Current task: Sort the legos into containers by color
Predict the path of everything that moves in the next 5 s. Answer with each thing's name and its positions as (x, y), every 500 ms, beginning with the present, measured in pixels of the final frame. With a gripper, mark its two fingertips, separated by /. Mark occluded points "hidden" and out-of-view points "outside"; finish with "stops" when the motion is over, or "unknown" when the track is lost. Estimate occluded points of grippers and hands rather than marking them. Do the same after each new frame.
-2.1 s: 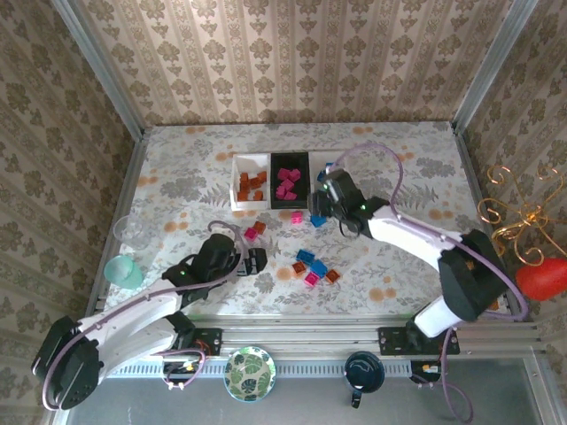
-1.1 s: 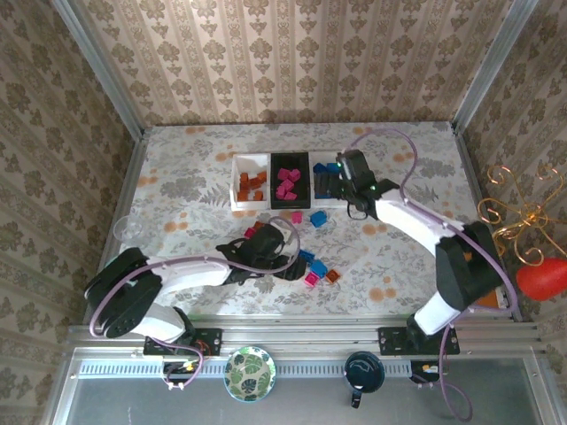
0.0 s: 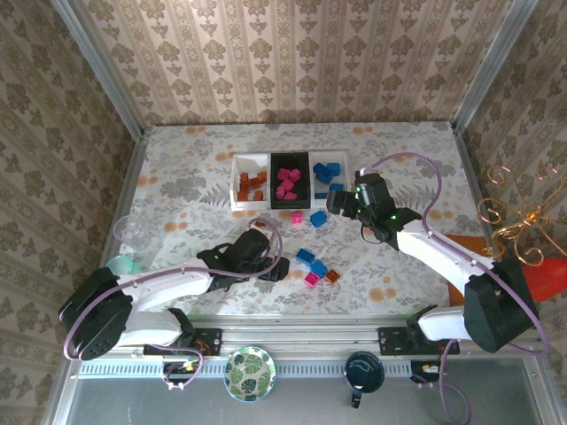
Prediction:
long blue lego brick: (305, 257) (305, 257) (305, 257) (305, 257) (305, 257) hidden hidden hidden hidden (330, 176) (333, 178)
robot's left gripper: (260, 258)/(284, 265) (263, 265)/(281, 271) (268, 263)/(279, 267) (241, 192)/(253, 191) (242, 175)/(258, 173) (249, 179)/(279, 178) (225, 224)/(254, 223) (218, 234)/(248, 231) (217, 237)/(246, 234) (219, 243)/(248, 239) (221, 245)/(249, 242)
robot's right gripper: (334, 198)/(360, 201) (334, 196)/(361, 200) (335, 199)/(361, 203) (337, 206)/(363, 209) (333, 218)/(359, 219) (307, 248)/(331, 241) (295, 261)/(314, 249) (294, 250)/(301, 245) (319, 175)/(328, 174) (321, 161)/(343, 162) (314, 224)/(338, 219)

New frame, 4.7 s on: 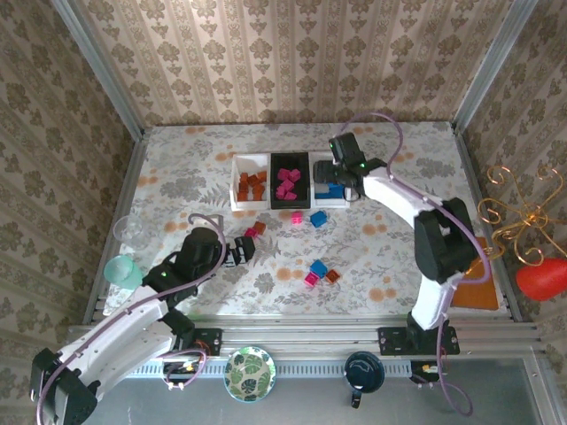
blue lego brick: (319, 268) (319, 268) hidden hidden hidden hidden (328, 180) stops
robot's left gripper: (220, 244)/(249, 240) (222, 246)/(250, 242) (223, 248)/(250, 244) (225, 248)/(252, 244) (243, 254)/(270, 254) (275, 259)/(301, 269) (298, 278)/(317, 294) (303, 283)/(313, 293) (275, 232)/(284, 236) (280, 177)/(289, 178) (281, 170)/(303, 171)
robot's right gripper: (320, 172)/(343, 172) (313, 255)/(335, 248) (311, 269)/(327, 261) (314, 262)/(322, 258) (324, 176)/(333, 176) (313, 168)/(335, 169) (328, 187)/(351, 188) (331, 186)/(354, 188) (331, 198)/(355, 200) (325, 224)/(348, 224) (323, 252)/(346, 249)

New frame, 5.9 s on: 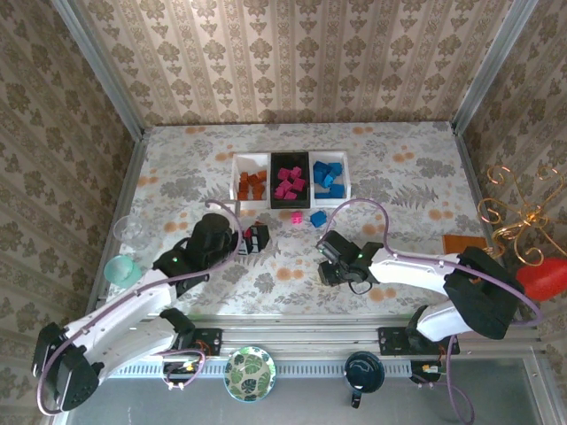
pink lego brick: (251, 234) (251, 234) (251, 234) (251, 234) hidden hidden hidden hidden hidden hidden (299, 180)
robot's left gripper: (234, 226)/(264, 227) (215, 243)/(246, 241) (215, 247)/(246, 245) (226, 247)/(251, 245) (237, 240)/(258, 241) (241, 234)/(253, 235) (244, 232)/(253, 233) (268, 204)/(279, 206) (281, 179)/(295, 180) (269, 187)/(290, 190) (245, 227)/(266, 228)
robot's right gripper: (325, 274)/(334, 271) (266, 201)/(274, 198) (243, 171)/(261, 168) (263, 192)/(284, 189) (286, 217)/(308, 213) (287, 212)/(309, 209) (289, 215)/(310, 211) (303, 219)/(325, 216) (312, 222)/(335, 220) stops

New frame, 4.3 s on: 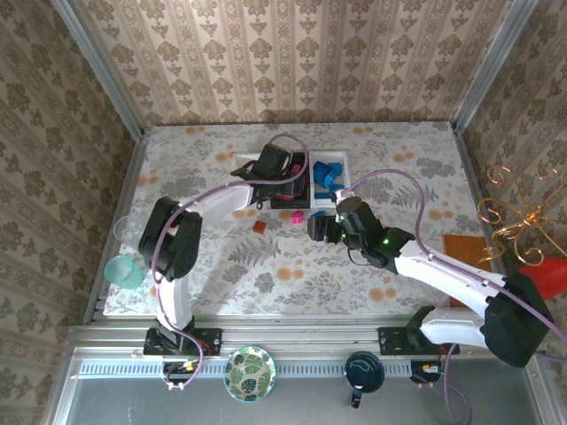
orange lego brick: (259, 227) hidden hidden hidden hidden hidden (260, 184) stops
robot's left gripper: (279, 181)/(298, 183) (250, 220)/(271, 222) (250, 224)/(266, 225) (254, 220)/(264, 220) (246, 179)/(260, 179) (243, 172)/(274, 172) (236, 222)/(266, 223) (232, 226)/(262, 226) (230, 226)/(260, 226) (229, 231)/(258, 231) (227, 235)/(256, 234)
robot's right gripper: (312, 222)/(335, 220) (309, 226)/(332, 223) (309, 223)/(332, 221) (309, 223)/(332, 221) (309, 224)/(332, 222) (298, 229)/(321, 225) (286, 220)/(304, 217) (289, 220)/(304, 217) (293, 223)/(302, 222) (284, 182)/(294, 181) (291, 201)/(315, 197)

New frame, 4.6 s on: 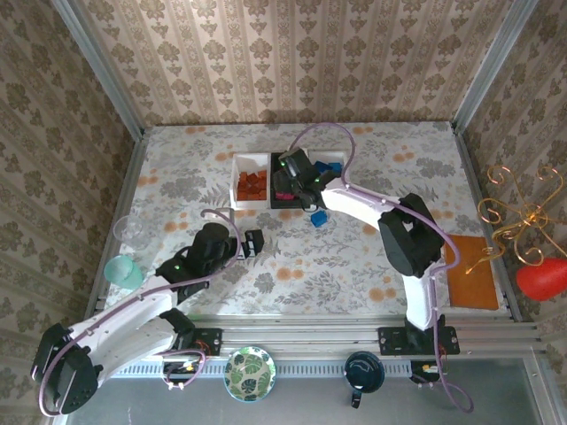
blue lego brick: (318, 219) (318, 219) hidden hidden hidden hidden hidden (336, 162) stops
robot's left gripper: (228, 233)/(257, 232) (228, 236)/(257, 235) (230, 237)/(259, 235) (230, 236)/(259, 235) (230, 236)/(259, 235) (228, 236)/(257, 235) (225, 232)/(255, 230) (206, 209)/(237, 204) (169, 195)/(201, 192) (167, 200)/(198, 200) (165, 202)/(196, 200)
robot's right gripper: (281, 180)/(300, 178) (299, 210)/(324, 207) (313, 227)/(336, 225) (312, 220)/(325, 218) (317, 211)/(329, 209) (322, 180)/(335, 179) (318, 158)/(341, 160) (332, 173)/(364, 176) (350, 188)/(382, 193) (364, 188)/(397, 191) (384, 195)/(417, 197)

